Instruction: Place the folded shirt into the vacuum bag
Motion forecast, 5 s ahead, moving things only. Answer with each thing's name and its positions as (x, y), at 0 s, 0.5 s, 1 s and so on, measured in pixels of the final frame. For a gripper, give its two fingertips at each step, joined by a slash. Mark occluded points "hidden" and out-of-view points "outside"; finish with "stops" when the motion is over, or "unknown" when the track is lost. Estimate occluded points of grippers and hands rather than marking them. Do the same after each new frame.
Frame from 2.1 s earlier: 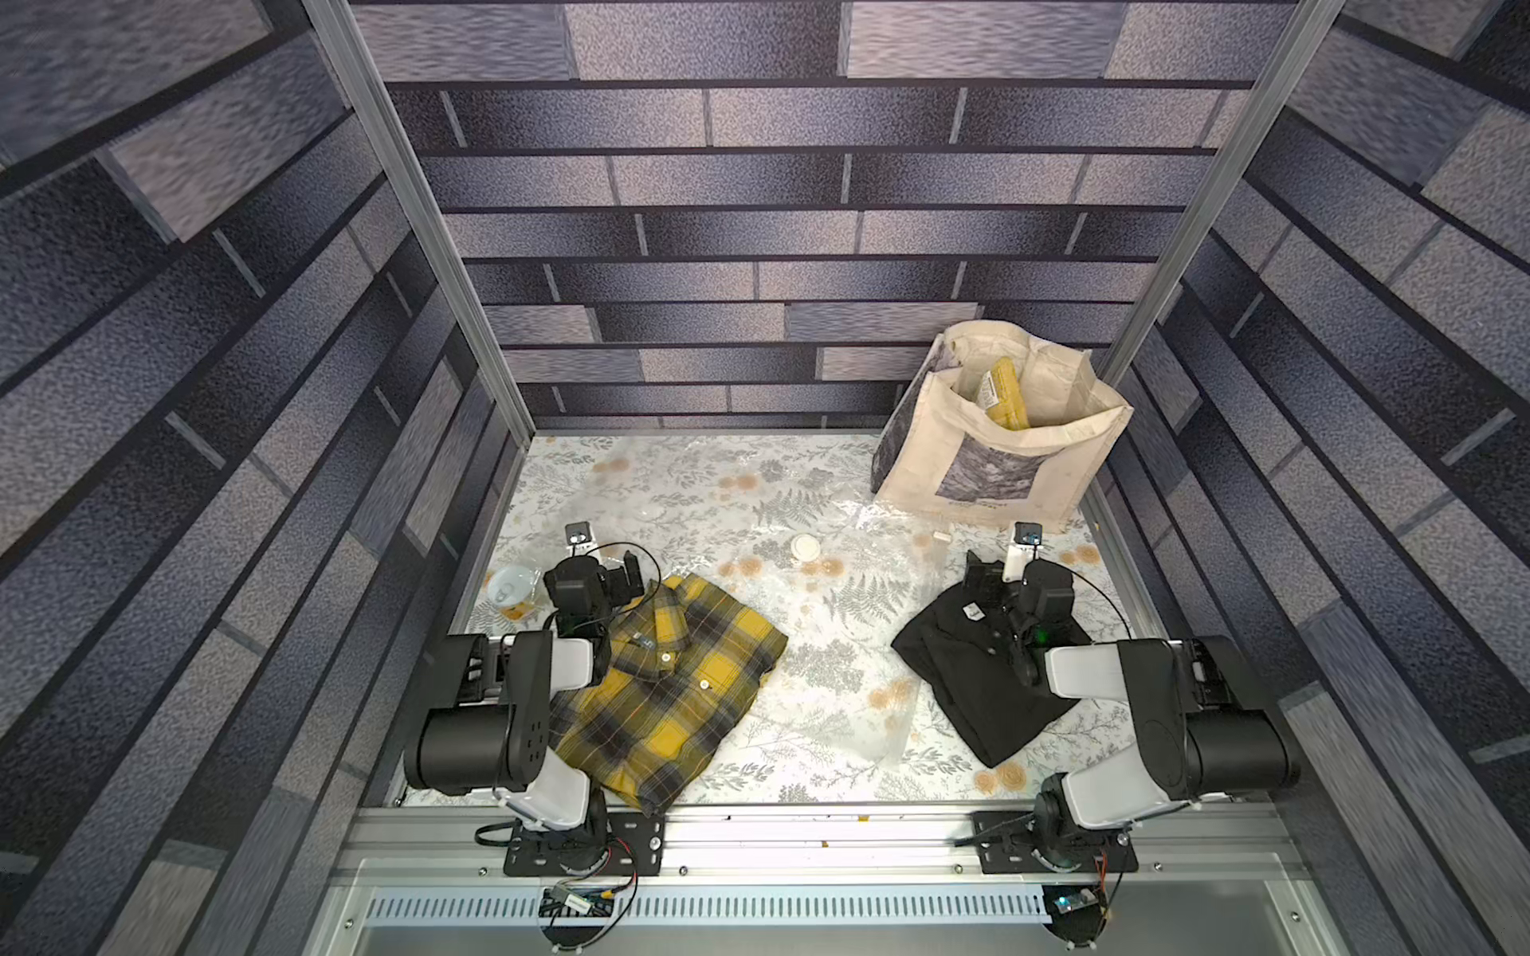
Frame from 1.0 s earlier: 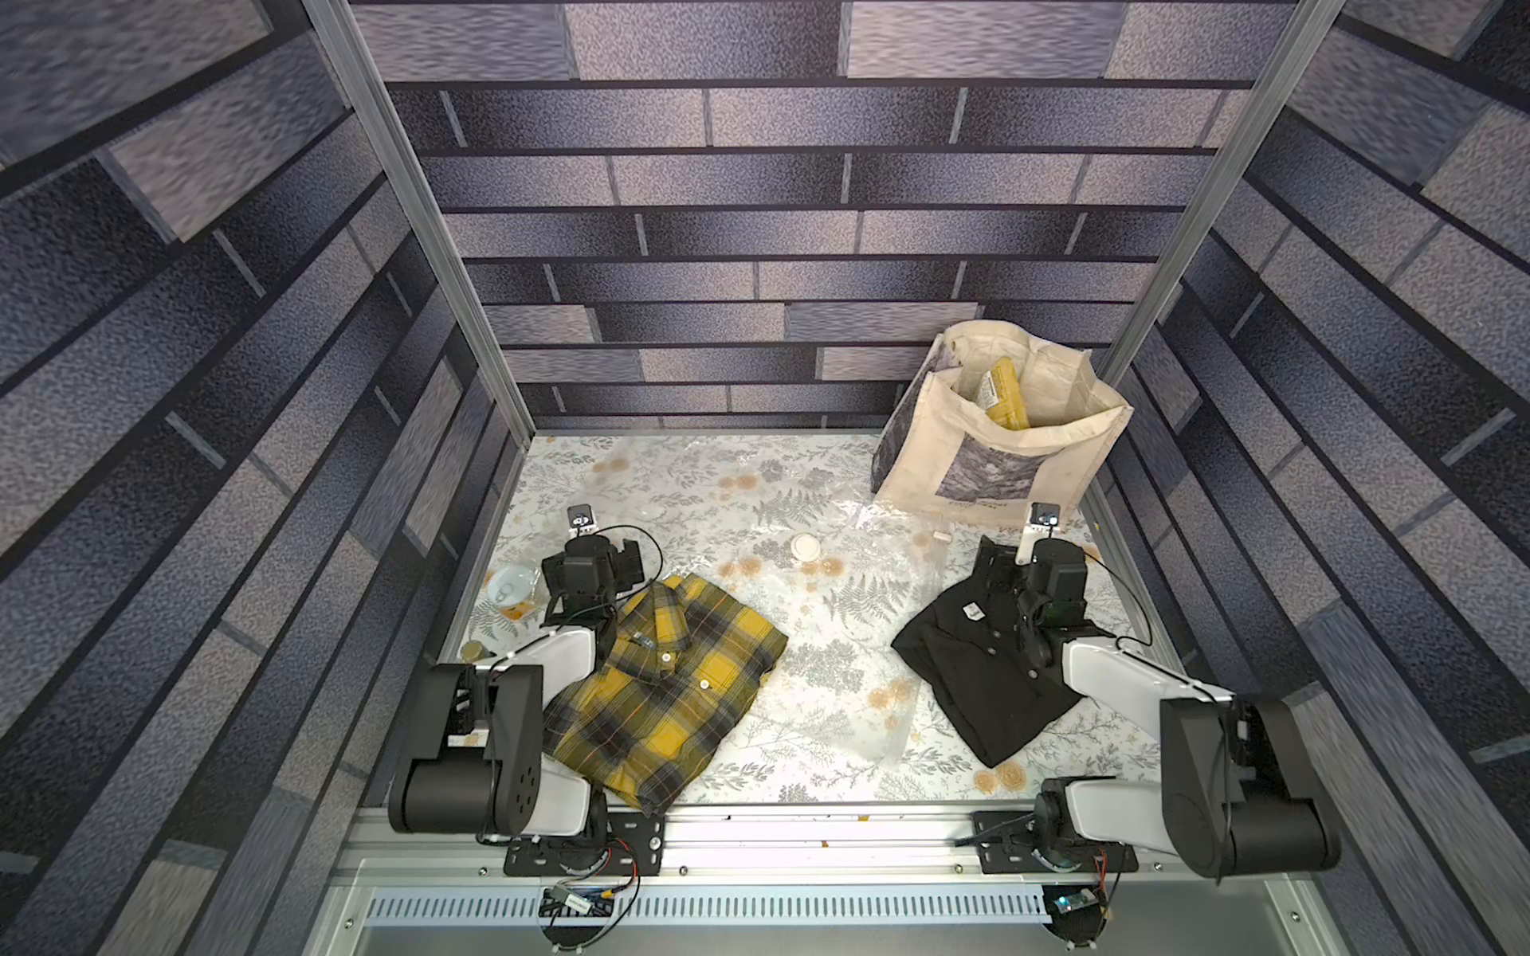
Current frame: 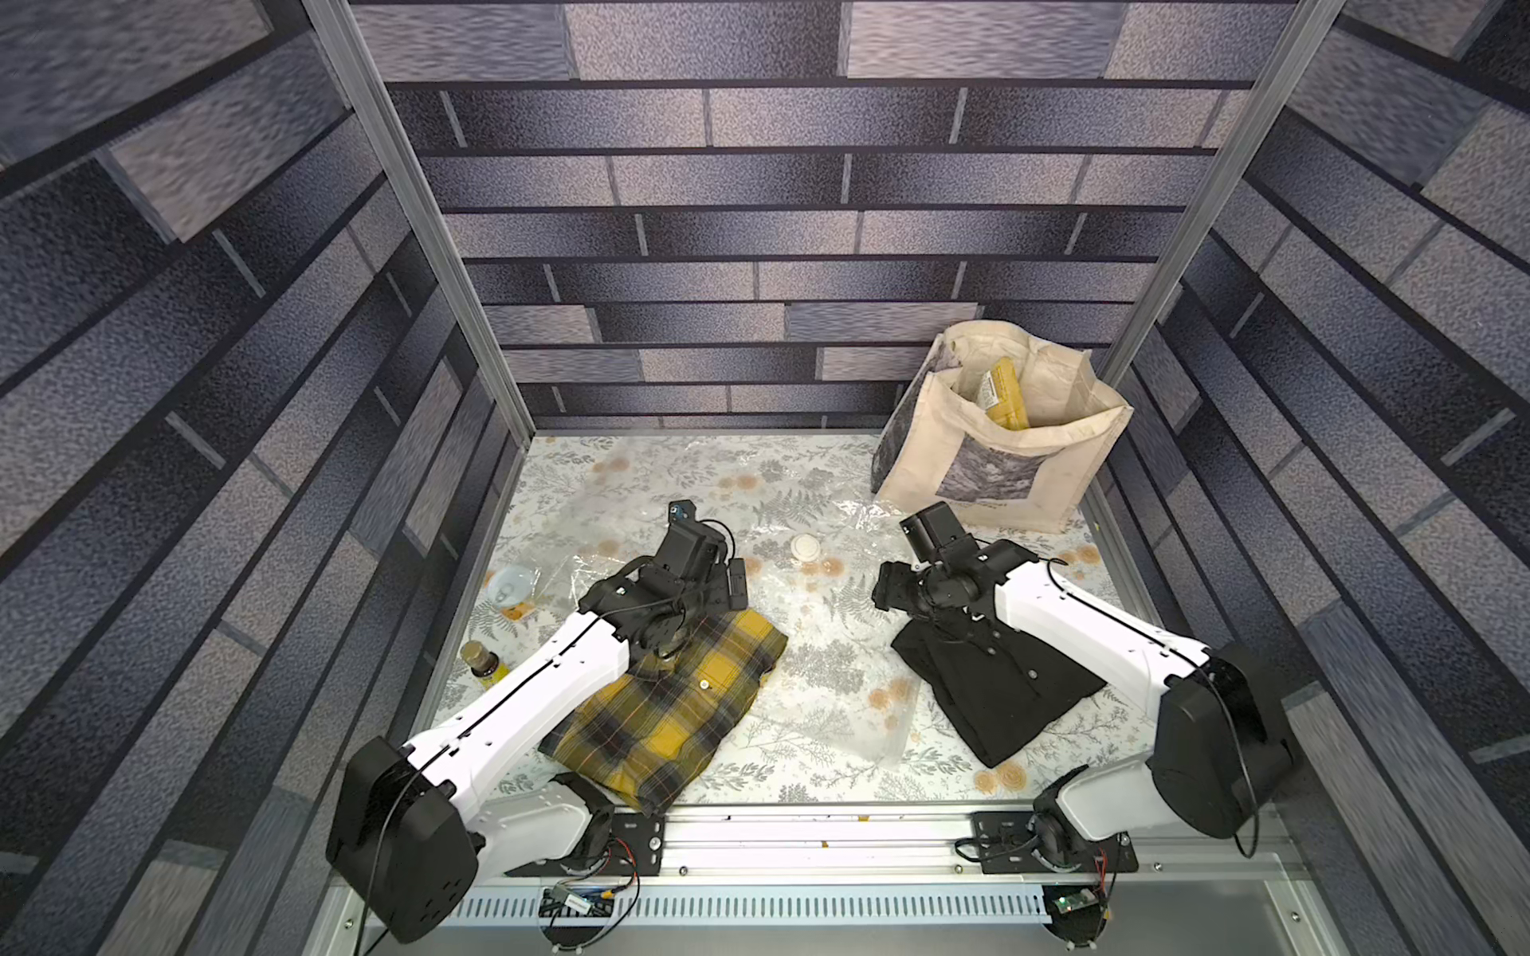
robot's left gripper: (676, 581)/(738, 575) (683, 627)/(740, 614) (657, 650)/(705, 618) (683, 607)/(742, 594) (769, 633)/(830, 641) (752, 654)/(809, 650) (720, 643)/(779, 632) (627, 623)/(684, 596) (627, 663)/(678, 627) (629, 644)/(679, 607) (622, 602)/(675, 566)
robot's right gripper: (871, 596)/(911, 606) (830, 595)/(868, 604) (825, 606)/(860, 617) (817, 608)/(853, 612) (858, 566)/(885, 569) (885, 607)/(911, 612) (893, 607)/(922, 612) (725, 640)/(778, 655) (671, 671)/(718, 704) (686, 679)/(697, 687) (722, 617)/(731, 619)

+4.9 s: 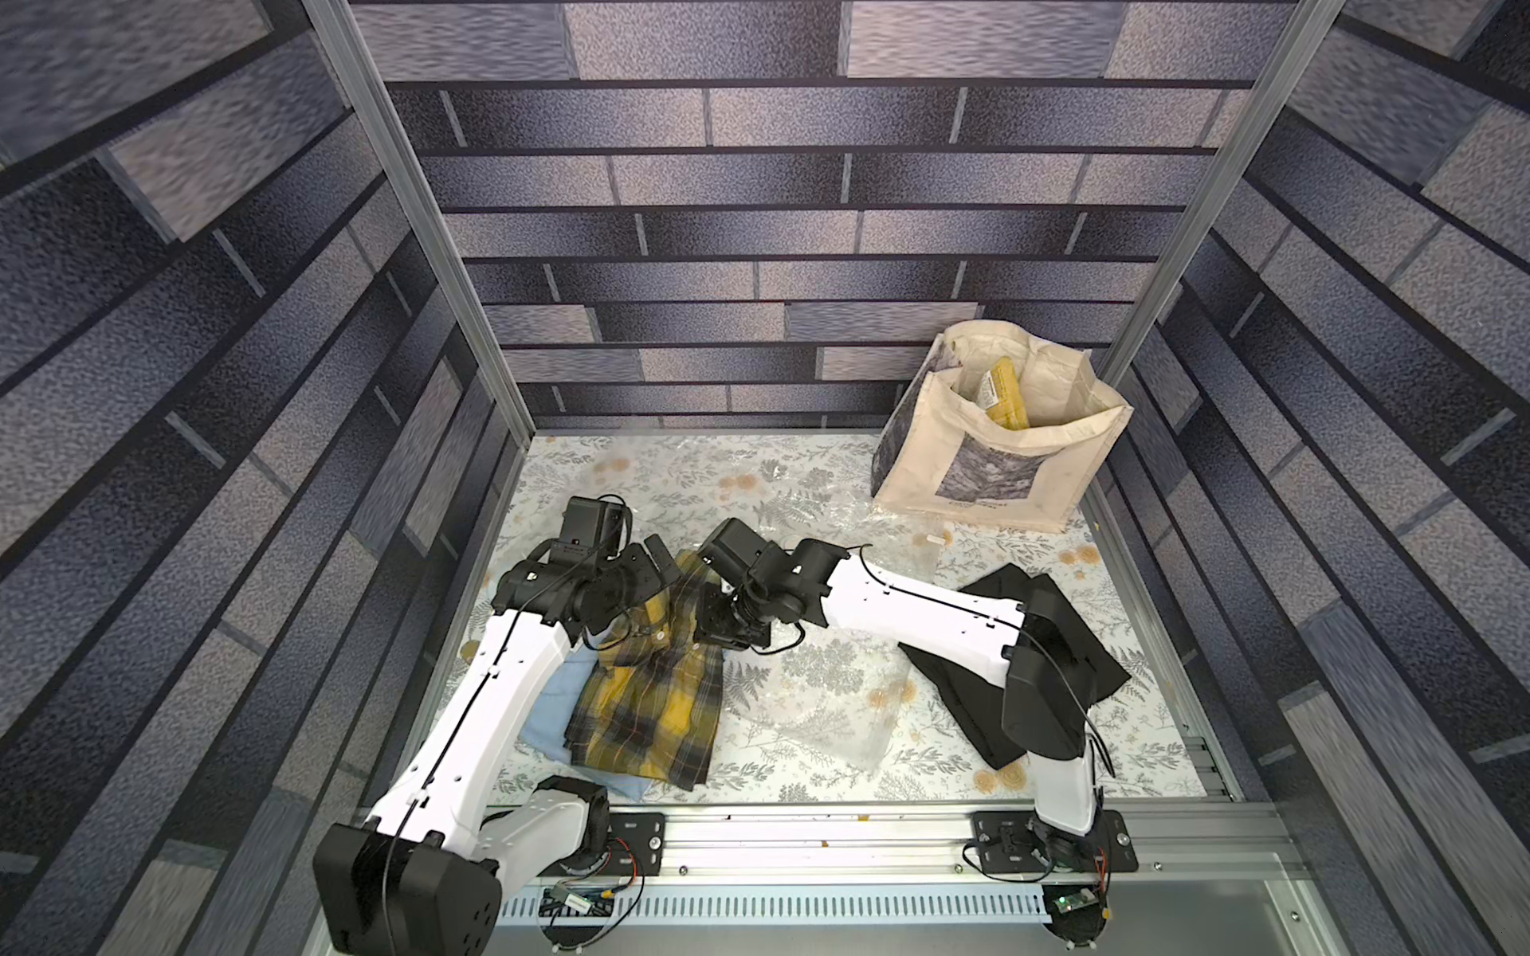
yellow plaid shirt: (655, 676) (773, 654) (935, 636) (983, 673) (999, 676) (999, 676) (1035, 676) stops
black shirt: (1014, 662) (1014, 662) (1014, 662) (1014, 662) (1014, 662) (1014, 662) hidden hidden (1054, 669) stops
robot's left gripper: (621, 602)/(674, 566) (645, 605)/(700, 575) (704, 589)/(759, 568) (722, 586)/(776, 567) (722, 570)/(776, 552) (753, 551)/(805, 536) (727, 557)/(778, 539) (689, 537)/(736, 516) (709, 540)/(754, 520) (756, 515)/(799, 495) (730, 529)/(774, 502)
robot's right gripper: (698, 633)/(707, 635) (796, 607)/(804, 608) (997, 618)/(1004, 622) (1038, 660)/(1073, 684) (1052, 590)/(1119, 622) (956, 640)/(998, 657) (920, 575)/(964, 580) (870, 580)/(877, 581) (866, 612)/(873, 613) (830, 664)/(836, 665) (835, 473)/(844, 474)

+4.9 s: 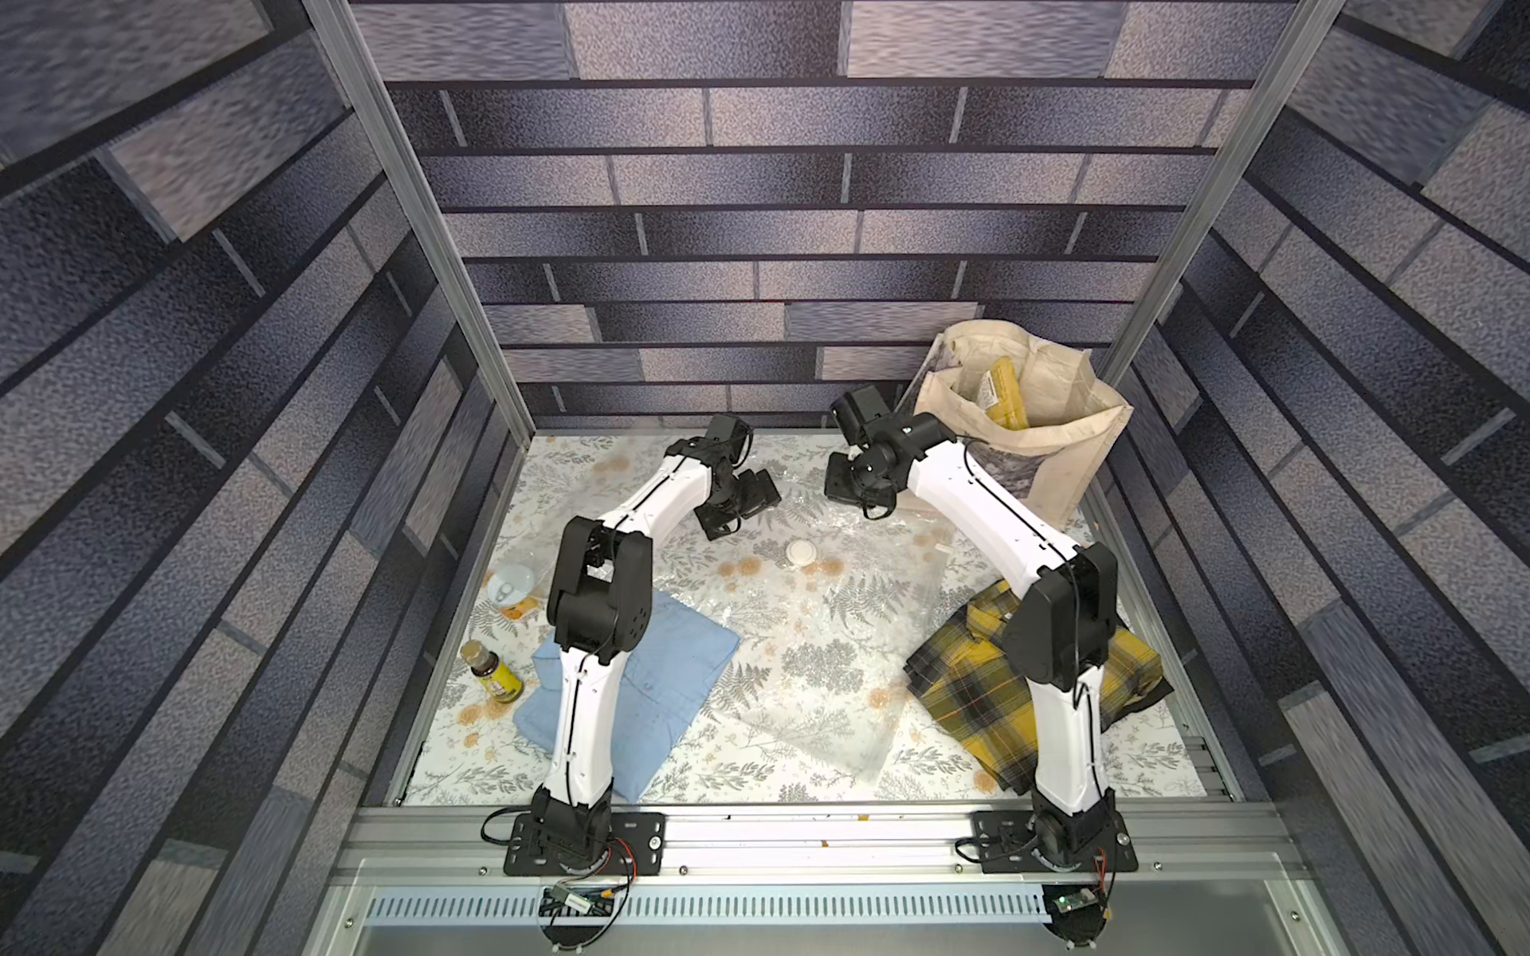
light blue shirt: (626, 688) (626, 688) (626, 688) (626, 688) (626, 688) (626, 688) (632, 687) (649, 673) (681, 638) (690, 629) (696, 624)
clear plastic vacuum bag: (734, 605) (734, 605) (734, 605) (734, 605) (734, 605) (732, 609) (738, 599) (762, 578) (797, 564) (830, 589) (849, 607)
beige tote bag: (997, 430) (1003, 429) (1028, 423) stops
robot's left gripper: (733, 530)/(777, 505) (721, 540)/(768, 512) (714, 546)/(762, 519) (752, 560)/(804, 542) (730, 620)/(784, 601) (720, 623)/(771, 600) (710, 614)/(760, 591) (711, 602)/(761, 579) (705, 588)/(755, 564) (692, 582)/(743, 558) (619, 624)/(672, 590)
robot's right gripper: (836, 495)/(844, 497) (873, 483)/(883, 484) (909, 485)/(921, 486) (863, 470)/(896, 479) (848, 484)/(889, 499) (845, 514)/(864, 521) (829, 503)/(830, 503) (890, 493)/(890, 493) (863, 443)/(863, 443) (945, 529)/(946, 529) (908, 503)/(951, 509)

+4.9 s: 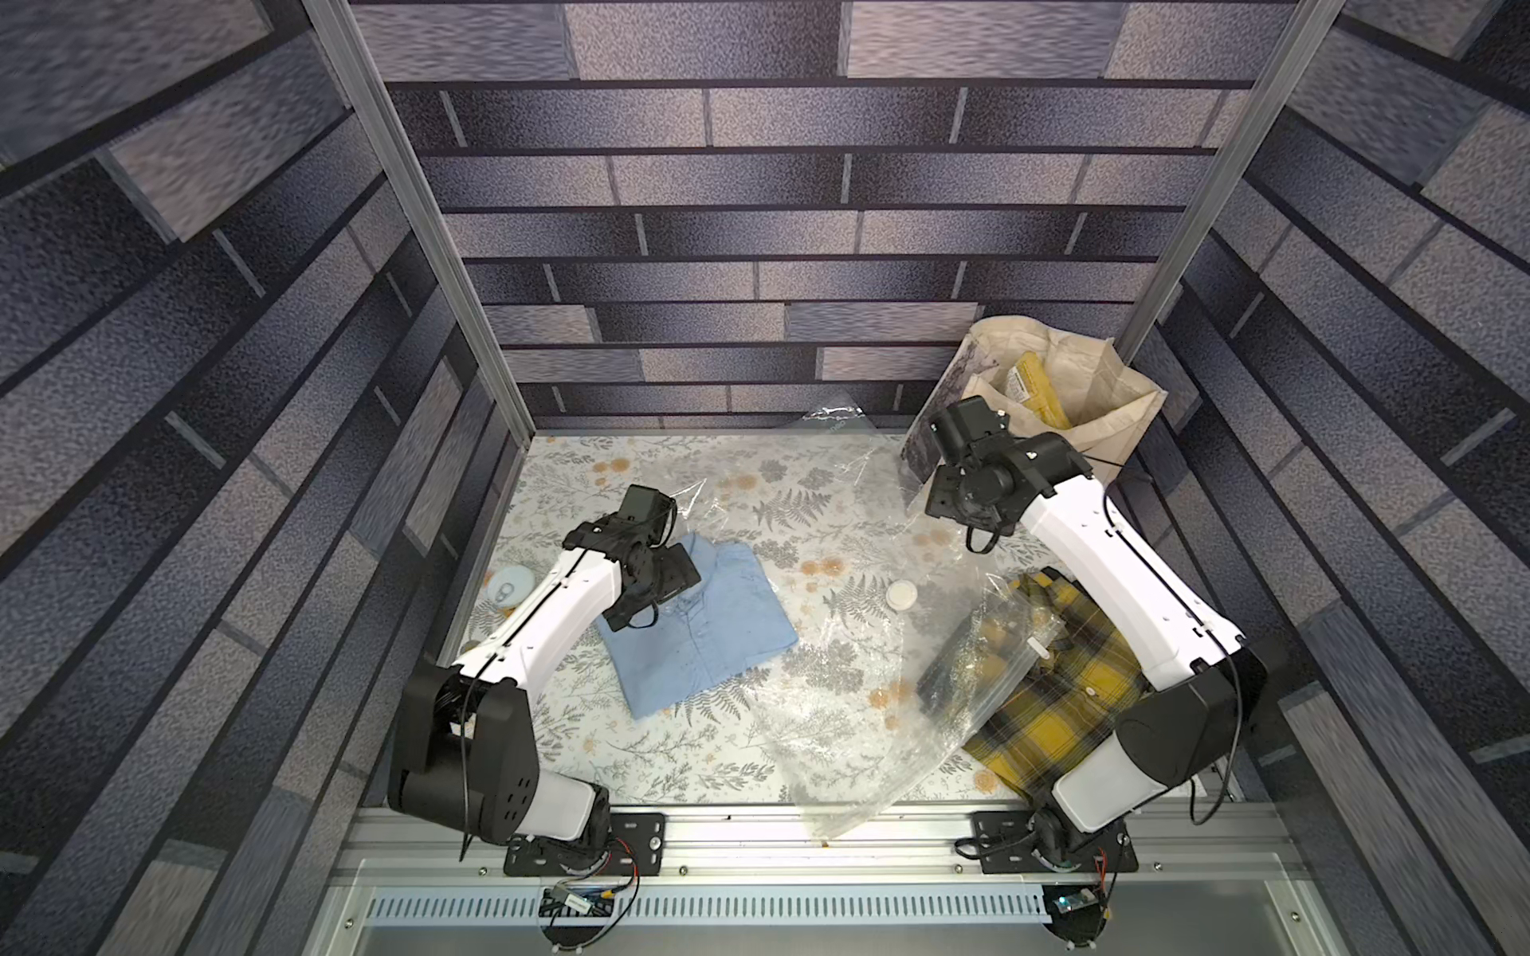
light blue shirt: (696, 624) (696, 624) (700, 624) (702, 624) (729, 623) (762, 622) (788, 615) (790, 614) (775, 619) (768, 623) (764, 631)
robot's left gripper: (632, 613)/(685, 581) (591, 660)/(633, 618) (620, 668)/(660, 632) (628, 668)/(667, 632) (634, 666)/(668, 635) (659, 653)/(695, 624) (723, 630)/(758, 609) (751, 630)/(769, 620) (706, 634)/(723, 620) (721, 649)/(734, 640) (670, 645)/(691, 628)
robot's right gripper: (941, 501)/(985, 512) (753, 584)/(784, 587) (742, 593)/(767, 599) (754, 593)/(786, 600) (749, 603)/(765, 607) (780, 579)/(783, 579) (850, 590)/(854, 590) (799, 579)/(802, 578) (787, 603)/(790, 602) (744, 621)/(763, 620) (714, 629)/(762, 628)

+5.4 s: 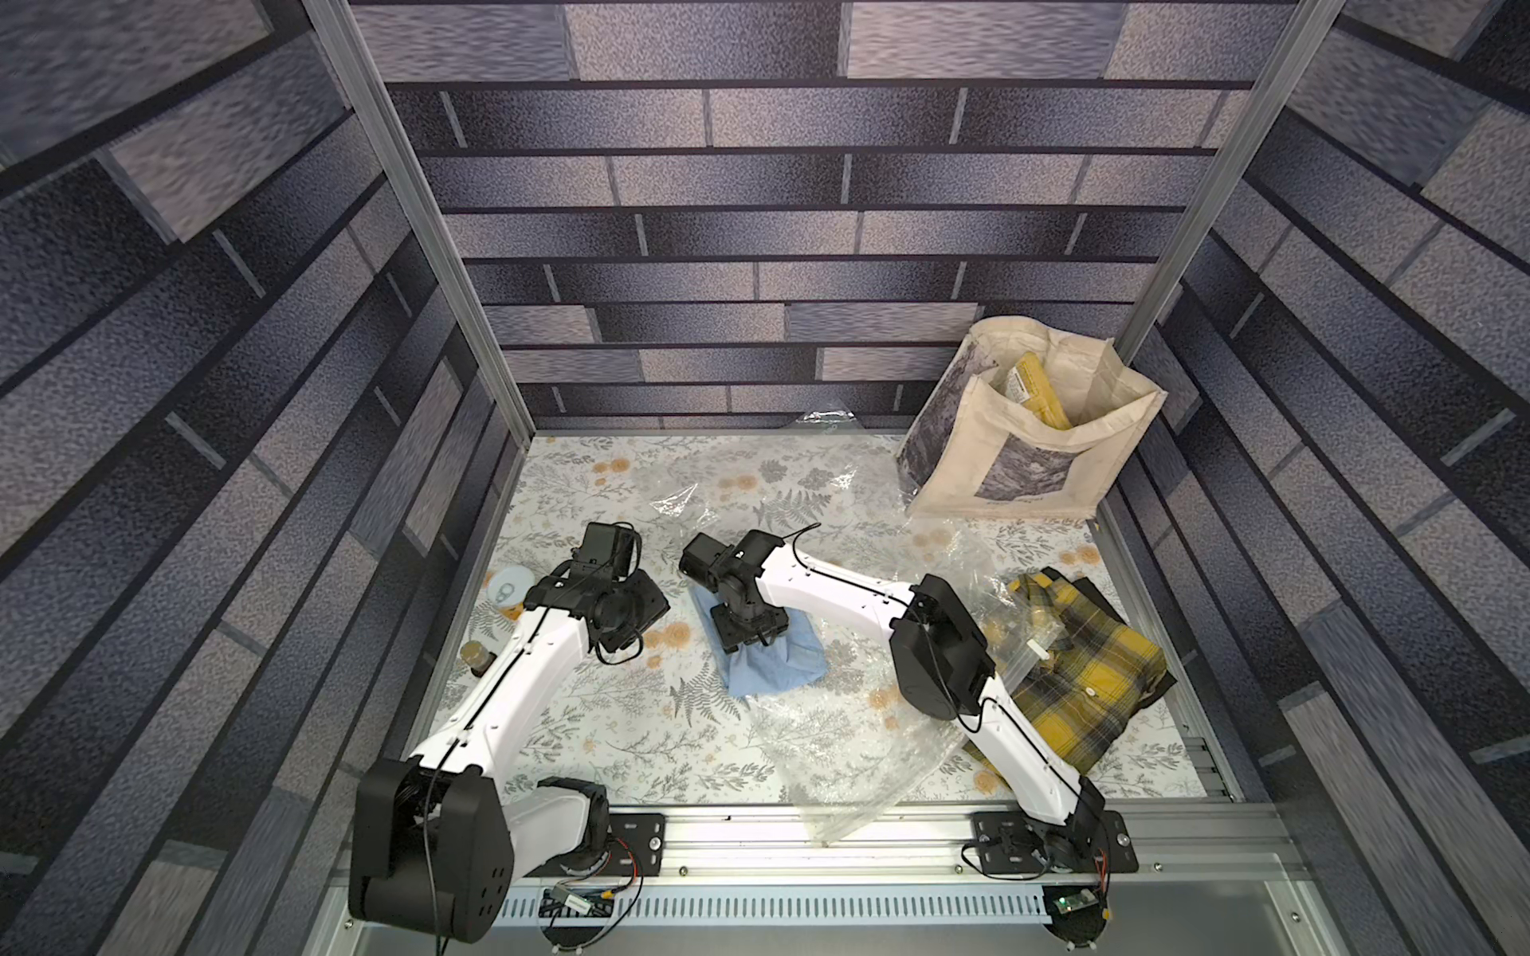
light blue shirt: (760, 638) (765, 639) (767, 622) (781, 612) (816, 612) (796, 593) (813, 554) (864, 552) (873, 554) (870, 543) (866, 527)
clear plastic vacuum bag: (844, 609) (844, 609) (844, 609) (844, 608) (844, 606) (826, 601) (819, 603) (827, 607) (827, 607) (820, 601) (810, 599)
robot's left gripper: (643, 623)/(663, 605) (642, 624)/(663, 606) (637, 622)/(656, 603) (674, 642)/(706, 622) (720, 671)/(741, 662) (701, 623)/(702, 623) (656, 588)/(692, 572) (821, 665)/(868, 720) (828, 678)/(866, 733) (780, 673)/(807, 708) (787, 685)/(814, 717)
robot's right gripper: (736, 642)/(767, 630) (736, 649)/(776, 629) (762, 640)/(770, 636) (773, 558)/(779, 558) (847, 603)/(854, 602) (780, 604)/(786, 604) (790, 560)/(796, 560) (872, 549)/(877, 550) (869, 549)/(875, 550) (870, 544)/(876, 545) (864, 517)/(870, 518)

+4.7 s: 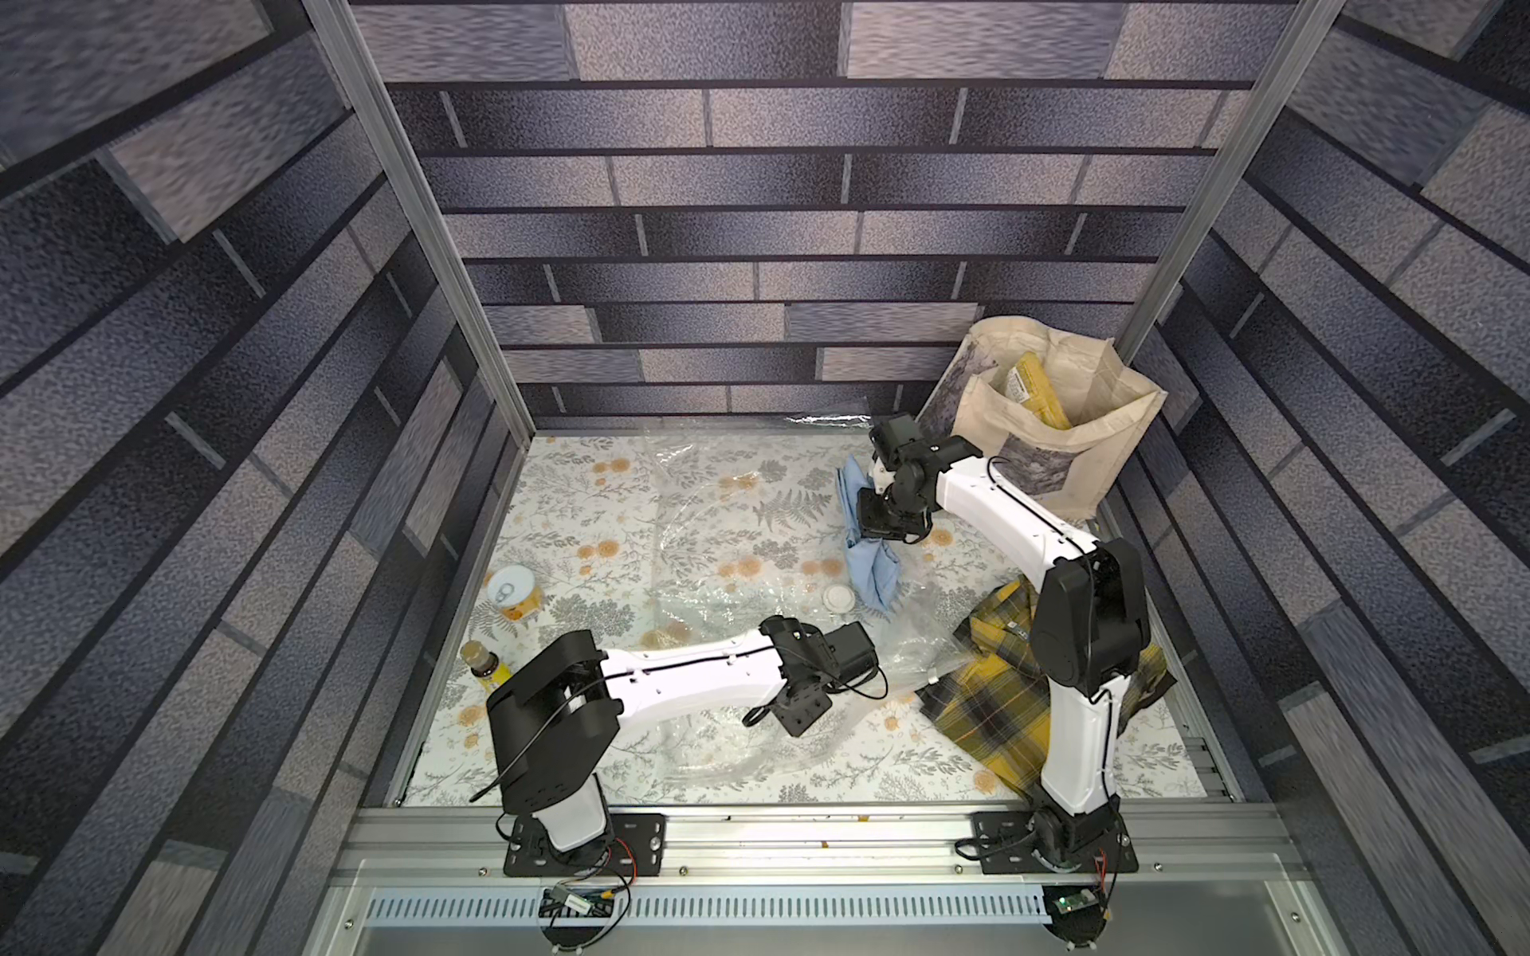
light blue shirt: (868, 538) (862, 529) (851, 550) (855, 543) (885, 566) (913, 593) (909, 667) (877, 664) (829, 652) (826, 657) (806, 655)
clear plastic vacuum bag: (815, 597) (806, 599) (799, 597) (791, 582) (784, 565) (777, 550) (783, 548) (804, 529) (778, 543) stops
robot's left gripper: (775, 682)/(796, 710) (778, 699)/(805, 736) (781, 723)/(782, 724) (802, 652)/(803, 652) (802, 611)/(803, 611) (818, 547)/(818, 547) (828, 552)/(829, 552) (832, 559)/(832, 559) (808, 566)/(809, 566) stops
robot's right gripper: (866, 532)/(871, 533) (865, 521)/(871, 522) (842, 549)/(847, 550) (814, 499)/(819, 499) (897, 478)/(902, 479) (906, 598)/(912, 597) (908, 671)/(914, 669) (867, 663)/(873, 662) (819, 646)/(825, 644) (819, 656)/(825, 654) (789, 662)/(813, 652)

